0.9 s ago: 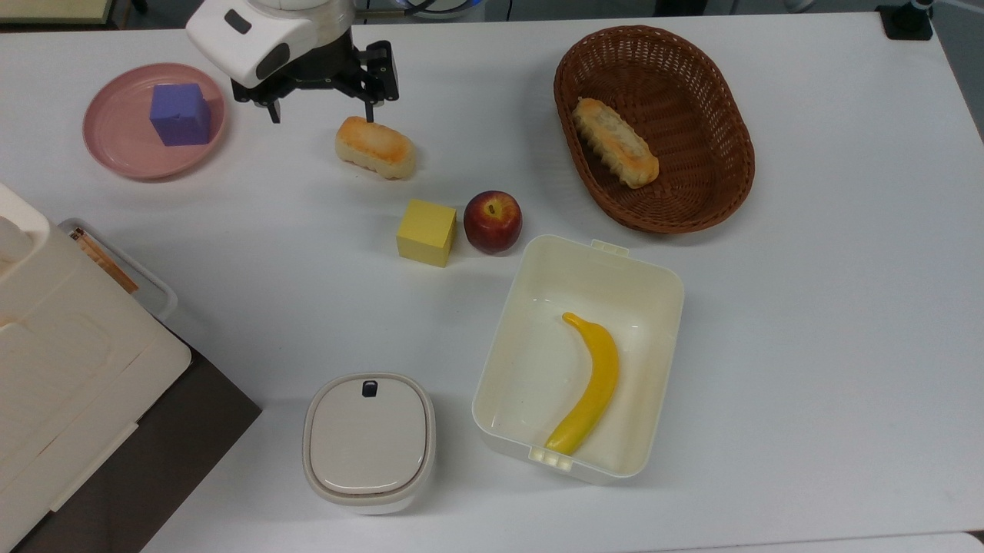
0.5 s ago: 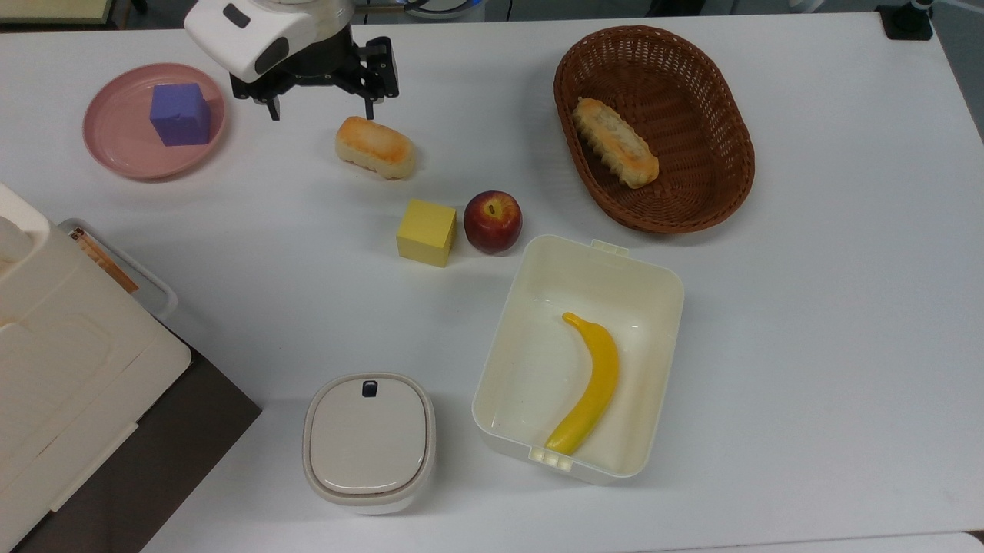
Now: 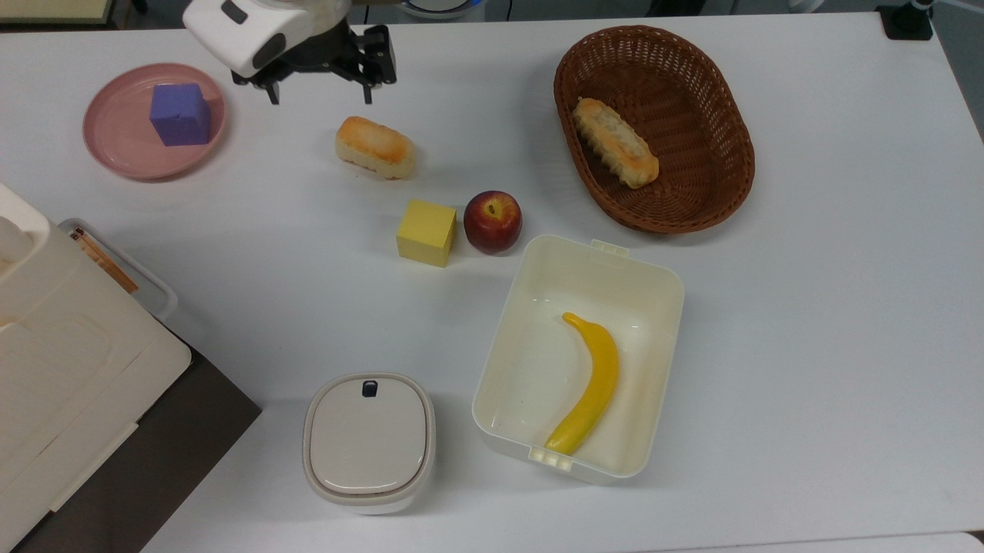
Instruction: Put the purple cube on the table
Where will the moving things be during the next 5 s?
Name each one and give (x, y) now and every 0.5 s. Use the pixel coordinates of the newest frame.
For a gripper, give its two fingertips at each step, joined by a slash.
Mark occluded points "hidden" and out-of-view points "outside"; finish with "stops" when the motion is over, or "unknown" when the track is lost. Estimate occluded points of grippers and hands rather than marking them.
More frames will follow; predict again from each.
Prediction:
purple cube: (180, 114) (180, 114) (180, 114) (180, 114) (180, 114) (180, 114) (181, 116) (190, 106) (256, 124) (317, 166) (324, 221)
gripper: (278, 96)/(362, 95) (184, 70)/(266, 74) (121, 62)/(196, 60) (121, 77)/(190, 71) (136, 91)/(201, 84) (145, 104)/(207, 96) (157, 110)/(194, 106) (154, 97)/(194, 92) (230, 111)/(269, 103) (273, 123)/(338, 112) (269, 95)/(348, 83)

